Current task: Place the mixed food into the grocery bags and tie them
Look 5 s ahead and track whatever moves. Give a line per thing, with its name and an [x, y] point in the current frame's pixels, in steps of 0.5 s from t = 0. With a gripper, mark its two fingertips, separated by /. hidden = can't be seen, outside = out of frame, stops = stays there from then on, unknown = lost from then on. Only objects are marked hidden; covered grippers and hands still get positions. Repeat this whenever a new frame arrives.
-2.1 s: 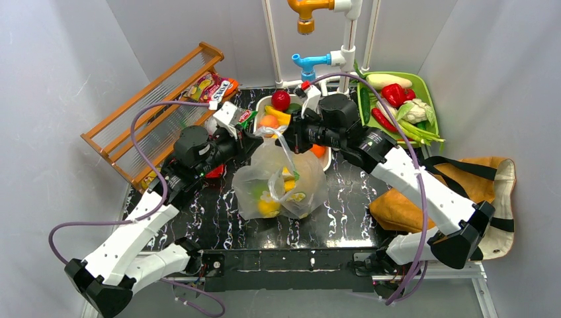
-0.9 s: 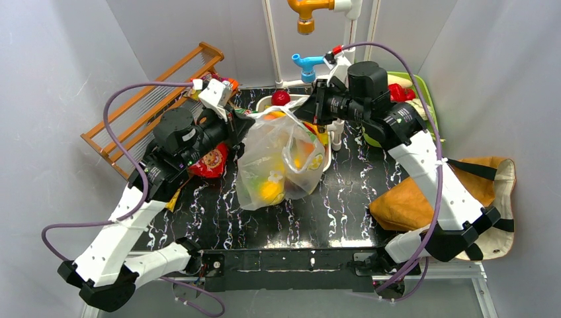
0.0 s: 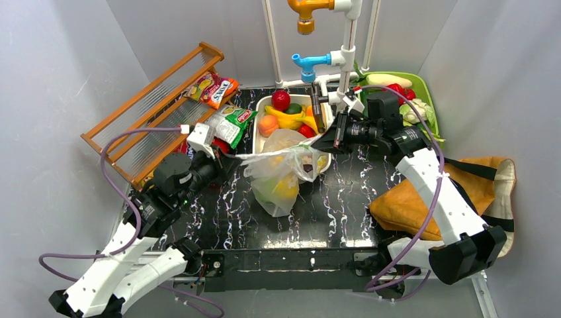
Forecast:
translucent plastic bag of fruit: [283, 171] [291, 159] [292, 193] [311, 196] [321, 194] [306, 190] [305, 190] [301, 190] [294, 190] [293, 197] [294, 204]
robot's left gripper: [237, 157]/[239, 157] [233, 118]/[235, 119] [240, 174]/[241, 175] [220, 189]/[221, 189] [243, 159]/[258, 172] [262, 167]/[274, 182] [269, 161]/[280, 175] [273, 162]/[279, 171] [275, 164]/[276, 165] [268, 171]/[269, 173] [260, 184]/[261, 185]
robot's right gripper: [313, 146]/[313, 146] [324, 116]/[324, 116] [322, 172]/[322, 172] [341, 189]/[341, 189] [331, 161]/[331, 161] [318, 150]/[318, 150] [310, 148]/[310, 148] [310, 148]/[310, 148] [309, 145]/[309, 145] [320, 150]/[320, 150] [321, 167]/[321, 167]

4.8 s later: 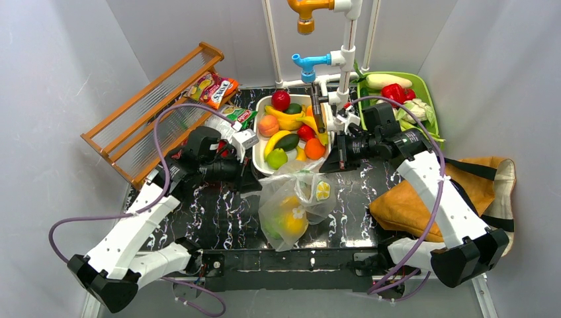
translucent plastic bag of fruit: [294, 203] [294, 206] [294, 209] [294, 207] [291, 208] [285, 210] [280, 212] stops
robot's left gripper: [259, 186]/[260, 187] [256, 194]/[257, 195] [254, 195]/[256, 196] [253, 188]/[254, 188] [251, 165]/[252, 165] [241, 123]/[243, 124] [236, 176]/[238, 177] [232, 167]/[244, 170] [228, 138]/[252, 144] [230, 137]/[253, 143] [239, 137]/[260, 143]
robot's right gripper: [322, 170]/[322, 170] [323, 177]/[323, 177] [327, 184]/[327, 184] [329, 181]/[329, 181] [329, 161]/[329, 161] [319, 159]/[319, 159] [310, 190]/[310, 190] [318, 188]/[325, 184] [334, 156]/[357, 152] [405, 160]/[434, 171] [440, 172]/[468, 191]

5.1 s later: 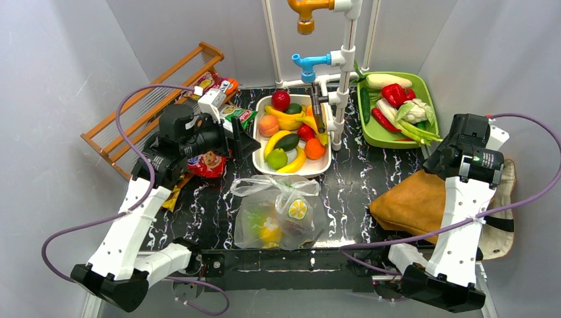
orange canvas tote bag: [448, 206] [448, 206] [448, 206] [448, 206] [448, 206] [448, 206] [448, 206] [446, 204] [434, 196] [406, 188] [384, 182]
robot's left gripper: [239, 137]/[260, 143] [243, 137]/[263, 144] [246, 142]/[266, 154] [243, 145]/[263, 159] [243, 147]/[263, 161] [244, 146]/[264, 160] [244, 147]/[263, 162] [244, 148]/[263, 162] [244, 147]/[264, 161] [249, 140]/[269, 152] [258, 131]/[278, 139]
robot's right gripper: [440, 172]/[468, 191] [453, 193]/[480, 215] [460, 198]/[482, 223] [463, 212]/[463, 212] [453, 190]/[458, 196] [464, 147]/[486, 169] [487, 152]/[512, 172] [481, 171]/[490, 178] [457, 154]/[457, 154] [409, 145]/[409, 145] [365, 134]/[365, 134]

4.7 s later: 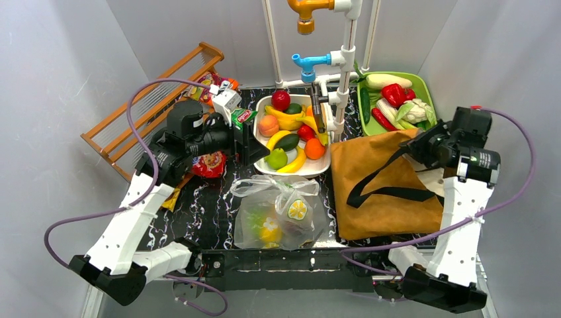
orange canvas tote bag: [394, 186] [377, 179] [362, 176] [358, 176] [358, 177] [358, 177] [358, 177] [358, 177] [357, 178] stops
robot's left gripper: [251, 139]/[270, 151] [259, 129]/[278, 138] [270, 122]/[289, 128] [295, 112]/[316, 117] [303, 114]/[322, 118] [304, 115]/[321, 121] [306, 119]/[319, 123] [317, 126]/[318, 126] [317, 128]/[318, 128] stops
robot's right gripper: [402, 145]/[402, 145] [358, 133]/[358, 133] [317, 134]/[317, 134] [310, 136]/[310, 136] [309, 139]/[309, 139] [309, 140]/[309, 140] [309, 141]/[309, 141] [309, 141]/[309, 142] [315, 130]/[332, 134] [369, 145]/[398, 148] [387, 173]/[418, 179]

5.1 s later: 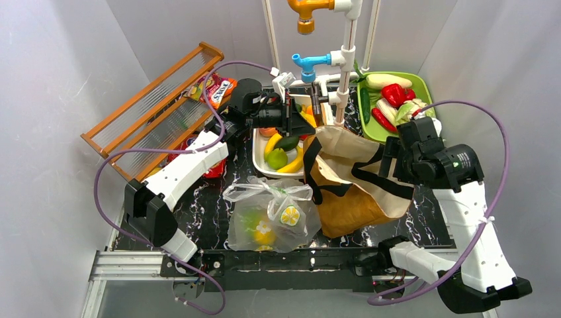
translucent plastic bag of fruit: [273, 215] [273, 215] [273, 215] [270, 217] [269, 219] [269, 221] [269, 221] [269, 220] [268, 211] [271, 195] [294, 181]
orange canvas tote bag: [357, 181] [361, 174] [385, 187] [384, 197] [365, 188] [365, 191] [365, 191] [365, 191] [365, 191] [366, 189] [369, 187]
robot's left gripper: [315, 131]/[316, 131] [315, 131]/[316, 131] [312, 120]/[325, 127] [283, 131]/[301, 146] [269, 151]/[276, 180] [270, 174]/[271, 204] [264, 185]/[266, 215] [265, 185]/[268, 214] [270, 196]/[271, 199] [262, 182]/[262, 184] [269, 163]/[270, 165]
robot's right gripper: [387, 172]/[418, 179] [396, 170]/[396, 170] [419, 163]/[419, 163] [390, 167]/[390, 167] [391, 154]/[391, 154] [377, 179]/[377, 179] [377, 179]/[377, 179] [378, 179]/[378, 179] [378, 178]/[378, 178] [378, 176]/[378, 176] [378, 173]/[378, 173]

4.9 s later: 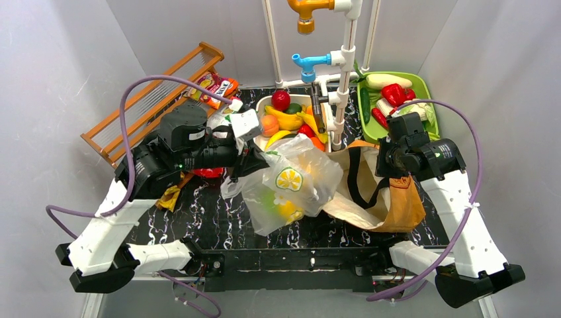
translucent plastic bag of fruit: [287, 182] [317, 177] [326, 178] [333, 179] [332, 178] [328, 177] [325, 176] [323, 183] stops
orange canvas tote bag: [368, 187] [371, 186] [372, 188] [373, 189] [381, 186] [380, 180] [379, 175] [370, 180] [372, 183] stops
robot's left gripper: [272, 161]/[273, 163] [308, 149]/[309, 151] [337, 142]/[337, 144] [350, 152]/[350, 154] [356, 164]/[356, 166] [360, 171]/[360, 173] [356, 147]/[366, 172] [305, 104]/[327, 135] [230, 153]/[258, 163] [242, 192]/[258, 208] [270, 188]/[280, 208]
robot's right gripper: [378, 173]/[378, 173] [377, 170]/[377, 170] [375, 168]/[375, 168] [368, 166]/[368, 166] [363, 158]/[363, 158] [353, 151]/[353, 151] [357, 144]/[357, 144] [357, 153]/[357, 153] stops

